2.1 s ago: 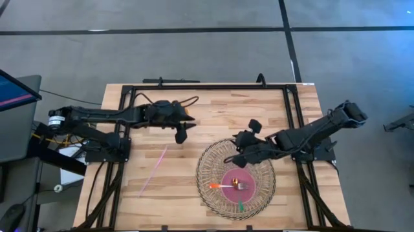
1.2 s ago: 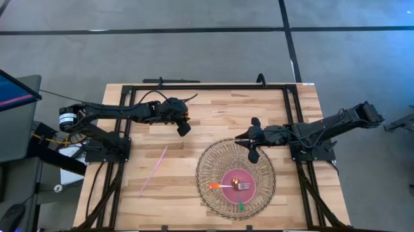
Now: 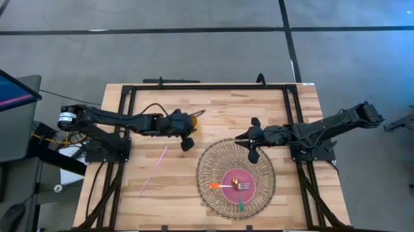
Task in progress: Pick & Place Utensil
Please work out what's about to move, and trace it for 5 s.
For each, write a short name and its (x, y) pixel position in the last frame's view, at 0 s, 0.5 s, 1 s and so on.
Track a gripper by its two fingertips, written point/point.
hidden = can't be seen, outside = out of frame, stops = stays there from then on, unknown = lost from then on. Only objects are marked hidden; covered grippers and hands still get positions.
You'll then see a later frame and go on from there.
yellow cup: (190, 125) (208, 144) (212, 154) stops
pink straw: (153, 171) (153, 171) (153, 171) (153, 171) (153, 171) (153, 171) (153, 171) (153, 171) (153, 171) (154, 171) (162, 168)
robot's left gripper: (196, 129)/(196, 129) (209, 147)/(209, 148) (215, 159)/(215, 160) (215, 158)/(215, 161) (218, 157)/(219, 161) (211, 156)/(211, 160) (186, 153)/(187, 156) (167, 147)/(169, 150) (161, 150)/(162, 153) (161, 154)/(163, 156) (172, 155)/(172, 155)

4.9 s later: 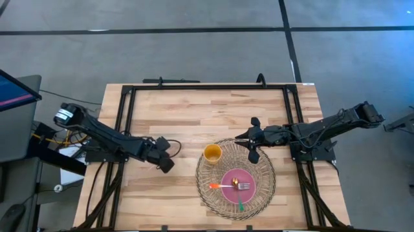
pink straw: (157, 169) (181, 162) (184, 155) (189, 152) (209, 152) (213, 150) (213, 151) (213, 152) (214, 154) (220, 157) (224, 159)
robot's left gripper: (167, 154)/(167, 154) (191, 155)/(191, 155) (193, 148)/(193, 148) (188, 152)/(188, 152) (212, 147)/(212, 147) (216, 145)/(216, 146) (217, 146)/(217, 149) (217, 144)/(217, 151) (217, 148)/(218, 155) (217, 148)/(217, 154) (217, 150)/(217, 151)

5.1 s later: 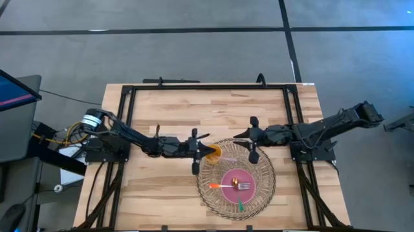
robot's left gripper: (216, 151)/(216, 151) (192, 134)/(192, 134) (173, 127)/(173, 127) (161, 122)/(161, 122) (152, 119)/(152, 119) (156, 123)/(156, 124) (163, 129)/(163, 129) (164, 134)/(164, 134) (166, 141)/(166, 141) (164, 143)/(164, 143) (164, 146)/(164, 146)
robot's right gripper: (233, 142)/(233, 138) (245, 144)/(244, 140) (257, 138)/(256, 134) (266, 137)/(265, 133) (267, 137)/(267, 133) (265, 135)/(264, 131) (260, 136)/(259, 132) (260, 140)/(259, 136) (260, 141)/(259, 137) (260, 142)/(259, 138) (261, 147)/(260, 143)

